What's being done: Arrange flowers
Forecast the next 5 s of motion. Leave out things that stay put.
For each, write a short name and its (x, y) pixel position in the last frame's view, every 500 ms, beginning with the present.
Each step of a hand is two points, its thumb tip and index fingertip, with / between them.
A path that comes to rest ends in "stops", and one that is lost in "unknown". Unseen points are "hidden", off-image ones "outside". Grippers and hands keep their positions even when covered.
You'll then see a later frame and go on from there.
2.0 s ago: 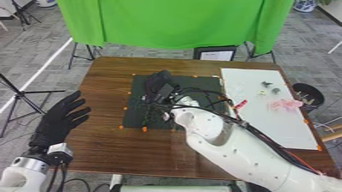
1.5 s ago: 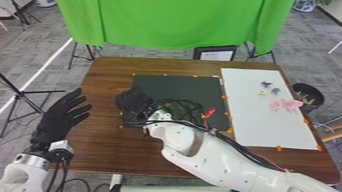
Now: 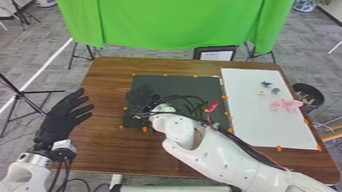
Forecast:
round white flower: (135, 117) (132, 123) stops
small pink flower: (276, 106) (276, 106) (276, 106) hidden hidden hidden hidden (182, 80) hidden hidden hidden
left black-gloved robot hand: (91, 114)/(94, 106) (91, 116)/(92, 108) (89, 119)/(90, 111) (88, 121)/(89, 113) (88, 121)/(89, 113) (88, 121)/(90, 113) (89, 121)/(91, 113) (91, 120)/(92, 112) (92, 118)/(94, 111) stops
right black-gloved robot hand: (135, 113)/(130, 105) (138, 103)/(132, 91) (181, 93)/(182, 87) (243, 92)/(253, 96) (259, 103)/(263, 101) (262, 108)/(262, 103) (214, 93)/(214, 87) (180, 86)/(179, 80) (165, 90)/(163, 84) (150, 95)/(147, 89) (147, 95)/(144, 89)

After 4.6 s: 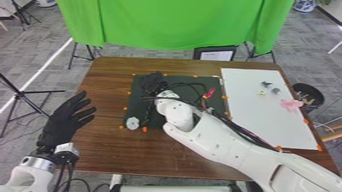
large pink flower: (291, 105) (291, 105) (291, 105) (291, 105) (291, 105) (291, 105) (287, 105) (282, 107) (246, 94) (203, 76) (167, 87)
left black-gloved robot hand: (94, 116)/(96, 109) (94, 117)/(95, 109) (93, 117)/(95, 109) (92, 119)/(94, 111) (90, 121)/(91, 114) stops
right black-gloved robot hand: (147, 96)/(144, 90) (147, 95)/(144, 88) (147, 95)/(145, 87) (164, 85)/(168, 79) (232, 86)/(243, 88) (273, 104)/(277, 100) (284, 111)/(286, 104) (284, 113)/(285, 107) (250, 100)/(251, 94) (208, 83)/(208, 76) (174, 93)/(173, 86)

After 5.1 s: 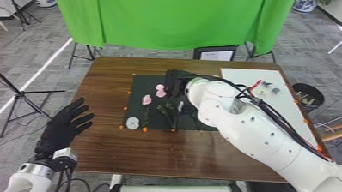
large pink flower: (161, 91) (160, 100) (161, 102) stops
cream flower with dark centre: (262, 93) (262, 93) (262, 93) (262, 93) hidden hidden hidden hidden (195, 84) (186, 93) (178, 103)
right black-gloved robot hand: (168, 96)/(166, 89) (167, 104)/(166, 97) (168, 104)/(165, 96) (178, 102)/(176, 94) (226, 91)/(232, 91) (252, 93)/(257, 91) (257, 98)/(256, 93) (250, 95)/(248, 90) (216, 89)/(215, 85) (188, 96)/(186, 91) (179, 105)/(177, 100)

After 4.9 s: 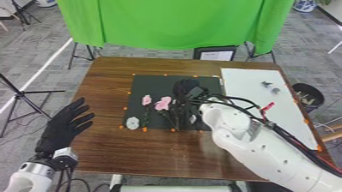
cream flower with dark centre: (176, 102) (181, 106) (179, 108) stops
small blue-grey flower: (276, 91) (276, 91) (276, 91) (276, 91) hidden hidden hidden hidden (200, 86) (198, 92) (198, 96)
right black-gloved robot hand: (178, 105)/(176, 100) (181, 106)/(178, 100) (181, 106)/(177, 101) (178, 101)/(181, 96) (216, 88)/(224, 87) (263, 90)/(267, 86) (268, 100)/(269, 93) (256, 99)/(256, 93) (213, 92)/(212, 86) (200, 96)/(198, 90) (198, 98)/(197, 93)

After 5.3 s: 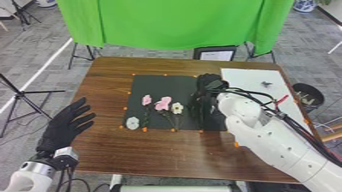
dark blue flower: (266, 84) (266, 84) (266, 84) hidden hidden hidden hidden hidden (207, 111) stops
left black-gloved robot hand: (93, 123)/(95, 115) (93, 123)/(95, 115) (93, 123)/(95, 115) (93, 123)/(95, 115) (93, 123)/(95, 115) (94, 123)/(95, 116) (93, 124)/(95, 116) (93, 123)/(95, 116) (94, 123)/(95, 115) (94, 121)/(95, 113) (94, 118)/(93, 108)
right black-gloved robot hand: (198, 99)/(197, 93) (196, 97)/(200, 92) (194, 94)/(203, 90) (222, 95)/(227, 89) (250, 96)/(252, 88) (264, 95)/(263, 88) (254, 95)/(252, 90) (227, 100)/(225, 95) (210, 108)/(207, 103) (214, 106)/(213, 99) (228, 95)/(229, 87)

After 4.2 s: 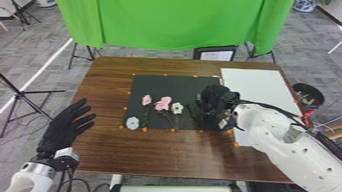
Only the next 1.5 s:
left black-gloved robot hand: (94, 123)/(96, 115) (94, 120)/(94, 111) (94, 116)/(92, 106) (94, 113)/(90, 102)
right black-gloved robot hand: (206, 112)/(204, 107) (220, 102)/(219, 94) (234, 91)/(235, 82) (247, 81)/(251, 70)

